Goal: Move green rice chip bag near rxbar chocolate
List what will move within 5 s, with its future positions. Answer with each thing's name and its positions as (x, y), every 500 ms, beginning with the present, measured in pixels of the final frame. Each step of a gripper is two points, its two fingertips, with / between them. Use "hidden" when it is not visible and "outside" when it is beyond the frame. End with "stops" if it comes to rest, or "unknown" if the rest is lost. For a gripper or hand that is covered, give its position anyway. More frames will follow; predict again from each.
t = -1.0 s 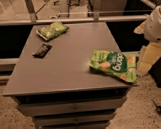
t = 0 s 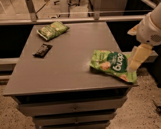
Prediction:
green Dang rice chip bag: (114, 66) (114, 66) (114, 66) (114, 65) (112, 62) (113, 57) (113, 56) (97, 51) (82, 49) (72, 48) (66, 48)
robot gripper with yellow fingers: (130, 71)/(128, 33) (118, 70)/(119, 36) (109, 73)/(111, 42) (105, 71)/(107, 50) (103, 63)/(105, 52) (105, 57)/(106, 50) (106, 55)/(107, 50) (90, 50)/(91, 45) (75, 48)/(77, 43) (66, 48)/(67, 43) (59, 48)/(61, 43)

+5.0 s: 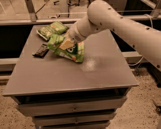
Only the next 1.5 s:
green Dang rice chip bag: (66, 48) (64, 48) (62, 48) (61, 48)
robot gripper with yellow fingers: (59, 48)/(61, 43) (57, 50)/(60, 39) (55, 53)/(60, 34) (53, 55)/(60, 32)

